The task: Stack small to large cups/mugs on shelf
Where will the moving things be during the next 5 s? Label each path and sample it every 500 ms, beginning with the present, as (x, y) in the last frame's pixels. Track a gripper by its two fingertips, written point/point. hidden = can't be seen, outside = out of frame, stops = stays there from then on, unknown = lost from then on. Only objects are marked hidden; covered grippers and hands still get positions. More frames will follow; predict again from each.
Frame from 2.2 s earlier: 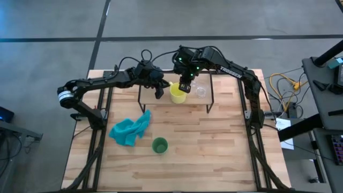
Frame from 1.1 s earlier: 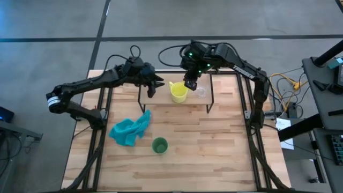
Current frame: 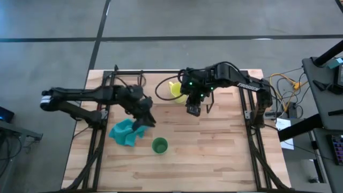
green plastic cup: (160, 146) (160, 146) (160, 146) (160, 146) (159, 147) (159, 147) (158, 142) (154, 109) (151, 88) stops
robot's left gripper: (156, 122)/(155, 125) (159, 137)/(159, 140) (161, 135)/(161, 138) (161, 138)/(161, 141) (160, 138)/(161, 142) (161, 140)/(161, 140) (158, 133)/(158, 133) (151, 98)/(151, 98) (147, 78)/(147, 78) (144, 79)/(144, 79) (149, 79)/(149, 79)
robot's right gripper: (186, 106)/(187, 103) (188, 123)/(188, 120) (183, 130)/(183, 127) (182, 131)/(182, 128) (174, 132)/(174, 129) (175, 133)/(175, 130) (175, 133)/(175, 130) (174, 130)/(174, 127) (172, 120)/(173, 117) (172, 115)/(172, 112) (172, 109)/(172, 107)

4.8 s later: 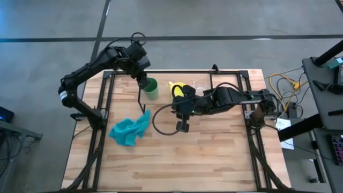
robot's left gripper: (147, 79)/(147, 79) (149, 79)/(150, 79) (149, 77)/(150, 78) (145, 65)/(146, 66) (126, 60)/(126, 62) (115, 70)/(116, 71) (111, 82)/(112, 83) (110, 93)/(110, 94) (118, 96)/(118, 98) (122, 97)/(122, 98) (129, 101)/(129, 102)
robot's right gripper: (172, 111)/(172, 108) (172, 109)/(172, 106) (172, 109)/(172, 106) (172, 108)/(173, 106) (175, 103)/(176, 100) (197, 96)/(197, 94) (206, 103)/(206, 101) (212, 113)/(212, 111) (212, 117)/(212, 115) stops

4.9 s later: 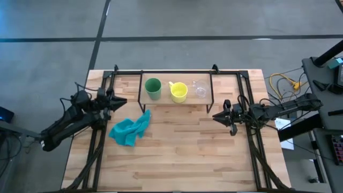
robot's left gripper: (128, 100)/(128, 101) (133, 102)/(133, 104) stops

